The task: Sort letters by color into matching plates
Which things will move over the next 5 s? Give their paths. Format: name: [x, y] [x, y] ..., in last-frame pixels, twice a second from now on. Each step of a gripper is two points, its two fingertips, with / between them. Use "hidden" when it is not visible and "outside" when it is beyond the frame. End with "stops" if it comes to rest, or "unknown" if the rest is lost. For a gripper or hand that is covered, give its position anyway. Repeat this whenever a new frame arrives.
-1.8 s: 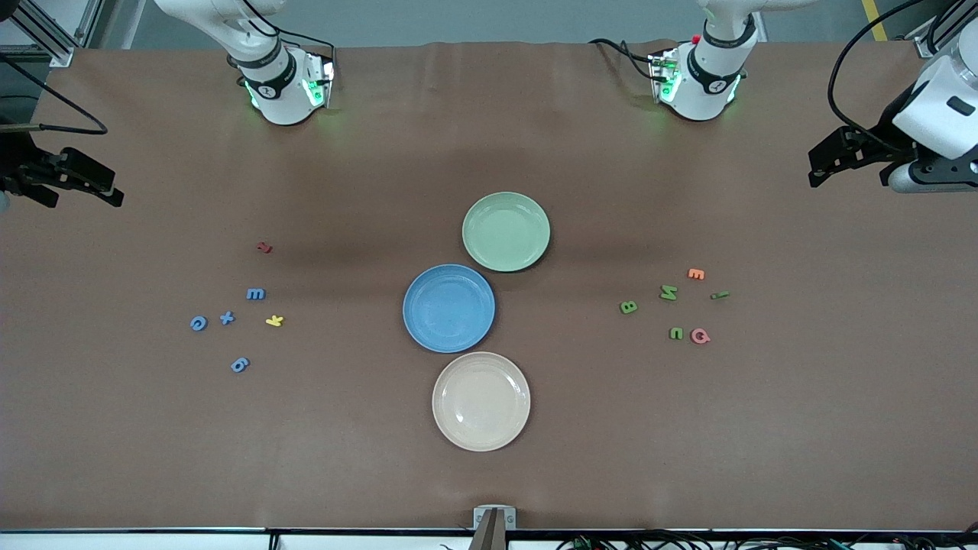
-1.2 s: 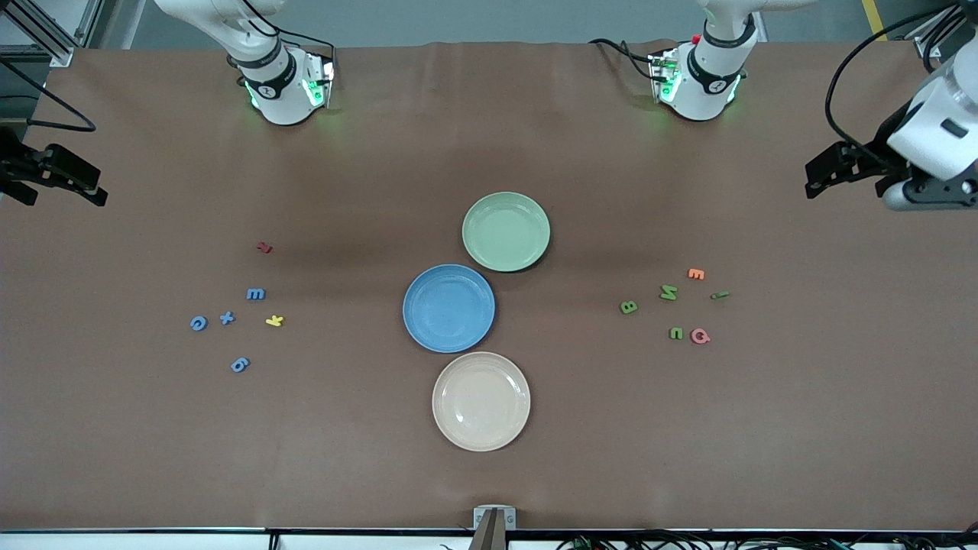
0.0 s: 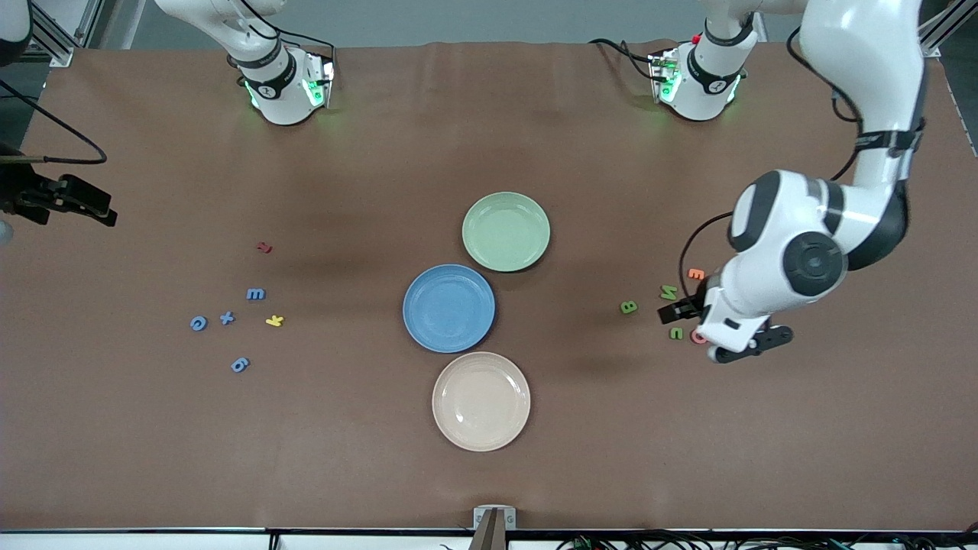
green letter B: [628, 307] [628, 307] hidden hidden hidden hidden hidden hidden hidden hidden [507, 231]
robot's left gripper: [666, 316]/[709, 302] [637, 323]/[676, 304] [630, 321]/[663, 306] [625, 312]/[653, 300] [620, 313]/[644, 303] [623, 314]/[636, 309] [607, 302]/[621, 297] [541, 261]/[555, 255] [503, 233]/[516, 224] [514, 261]/[545, 238] [621, 309]/[653, 286]
robot's right gripper: [52, 221]/[114, 222] [94, 255]/[150, 256] [143, 289]/[191, 290] [137, 316]/[181, 311] [159, 323]/[196, 319] [173, 328]/[205, 325] [180, 327]/[208, 324] [187, 325]/[206, 323] [190, 326]/[205, 325] [199, 318]/[216, 316] [304, 298]/[320, 299]

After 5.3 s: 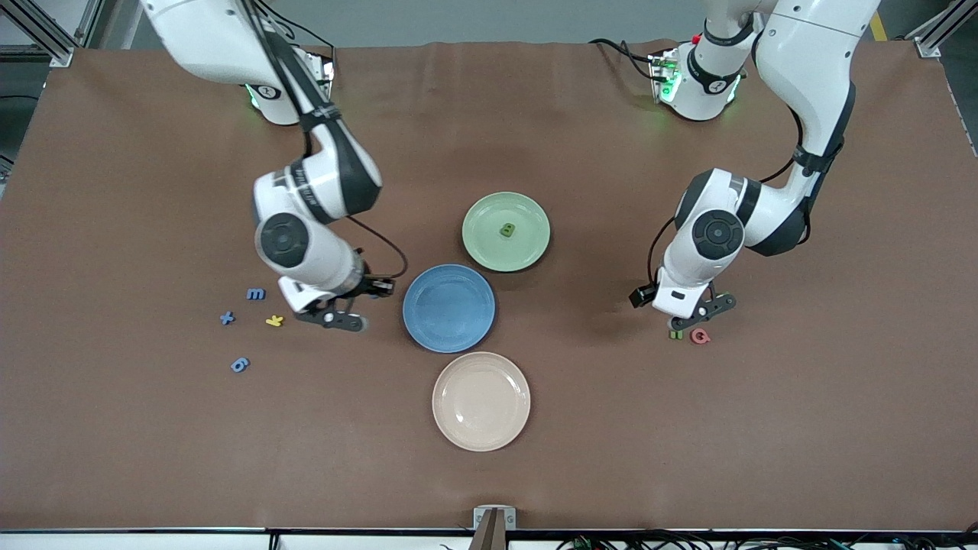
robot's left gripper: [641, 303]/[678, 287] [645, 293]/[678, 292] [662, 291]/[690, 295] [661, 290]/[686, 294] [662, 296]/[677, 298] [633, 292]/[649, 292] [576, 263]/[591, 262] [530, 232]/[544, 229] [511, 230]/[543, 219] [548, 281]/[587, 267] [620, 321]/[655, 301]
robot's right gripper: [366, 289]/[381, 292] [428, 286]/[442, 290] [439, 291]/[456, 295] [397, 283]/[437, 293] [233, 287]/[280, 288] [173, 306]/[216, 301] [202, 311]/[235, 307] [209, 320]/[236, 316] [212, 320]/[236, 316] [216, 318]/[237, 315] [220, 318]/[231, 317]

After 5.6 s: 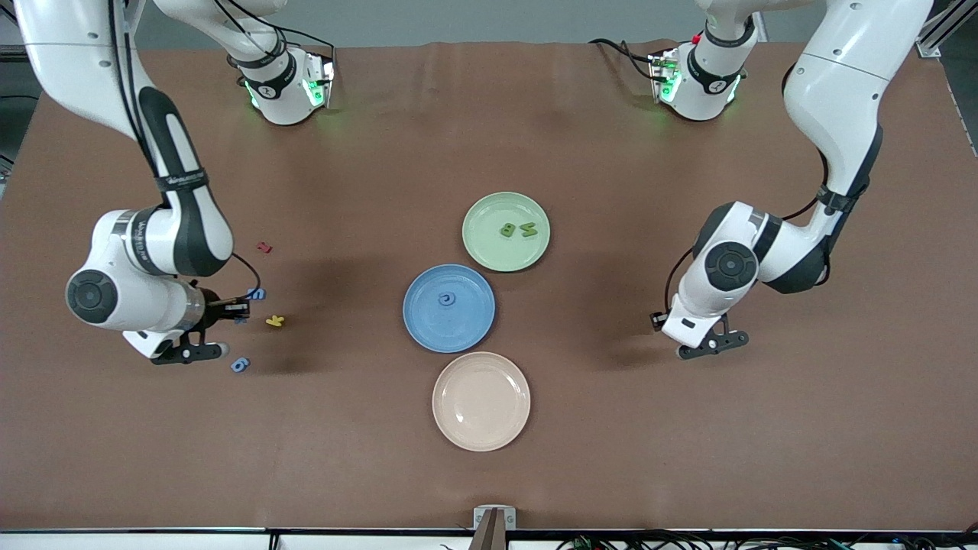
blue letter x: [240, 316] hidden hidden hidden hidden [471, 325] stops
robot's left gripper: [664, 328]/[690, 322] [666, 331]/[686, 329] [661, 337]/[680, 335] [664, 338]/[683, 337] [670, 338]/[689, 337] [667, 337]/[685, 335] [669, 336]/[681, 335] [649, 325]/[661, 325] [568, 274]/[579, 273] [514, 237]/[525, 235] [517, 256]/[552, 242]
robot's right gripper: [235, 315]/[246, 313] [356, 289]/[368, 291] [437, 305]/[448, 308] [461, 312]/[473, 315] [428, 289]/[468, 300] [288, 282]/[336, 285] [198, 301]/[241, 296] [216, 299]/[255, 293] [223, 297]/[258, 292] [235, 295]/[262, 291] [241, 297]/[266, 294]

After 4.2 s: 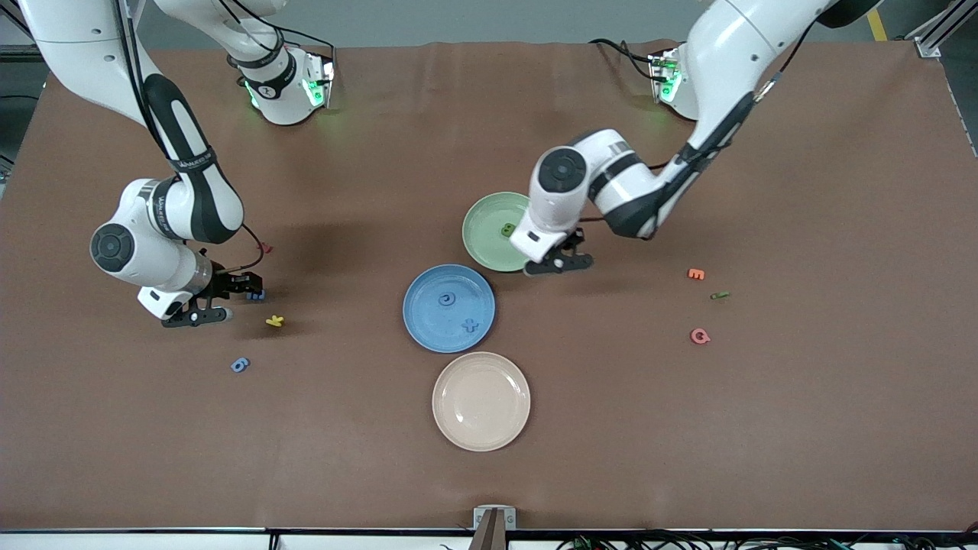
blue letter m: [255, 293] [255, 293] hidden hidden hidden hidden hidden hidden hidden hidden [462, 301]
robot's left gripper: [539, 254]/[550, 253] [506, 235]/[524, 230] [552, 273]/[592, 257] [638, 293]/[680, 282] [690, 296]/[733, 290] [697, 296]/[735, 291] [712, 300]/[750, 294] [707, 301]/[740, 297] stops
robot's right gripper: [228, 295]/[259, 291] [238, 296]/[264, 292] [242, 298]/[266, 294] [246, 297]/[263, 294] [246, 297]/[263, 295] [248, 293]/[264, 290] [290, 280]/[308, 281] [387, 270]/[404, 274] [447, 288]/[463, 294] [453, 295]/[468, 301] [437, 286]/[473, 301]

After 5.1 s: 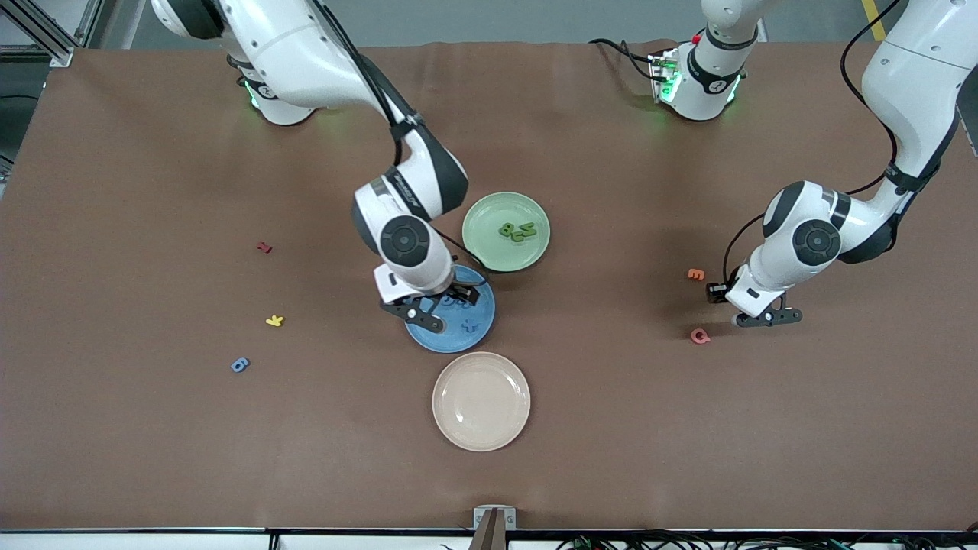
robot's left gripper: [715, 300]/[732, 298] [714, 298]/[729, 297] [678, 286]/[694, 285] [601, 264]/[616, 260] [533, 242]/[548, 237] [520, 252]/[534, 247] [506, 252]/[528, 241] [528, 297]/[564, 276] [612, 343]/[655, 324] [682, 346]/[732, 333] [765, 309]/[823, 297]
robot's right gripper: [429, 282]/[467, 298] [313, 291]/[358, 299] [224, 327]/[269, 324] [199, 359]/[242, 348] [206, 369]/[247, 355] [219, 366]/[252, 355] [225, 369]/[255, 358] [230, 368]/[252, 360] [232, 368]/[249, 362] [246, 349]/[264, 344] [345, 307]/[362, 308]

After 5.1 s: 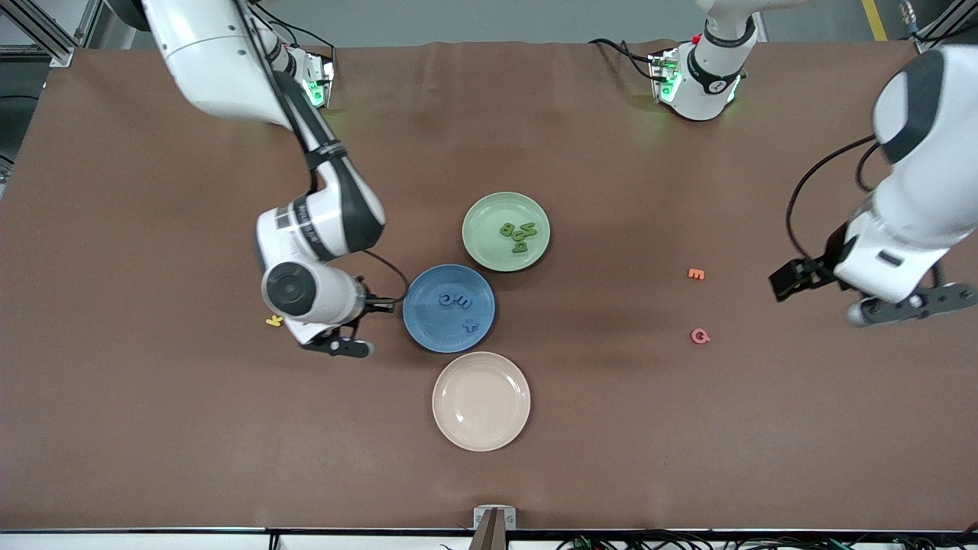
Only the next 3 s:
robot's left gripper: [778, 298]/[836, 287] [829, 227]/[890, 219] [831, 192]/[894, 184] [829, 176]/[894, 171] stops
robot's right gripper: [362, 303]/[379, 305] [418, 302]/[434, 306] [414, 308]/[431, 312] [396, 289]/[434, 299] [296, 228]/[345, 239] [132, 209]/[186, 211] [68, 213]/[129, 210]

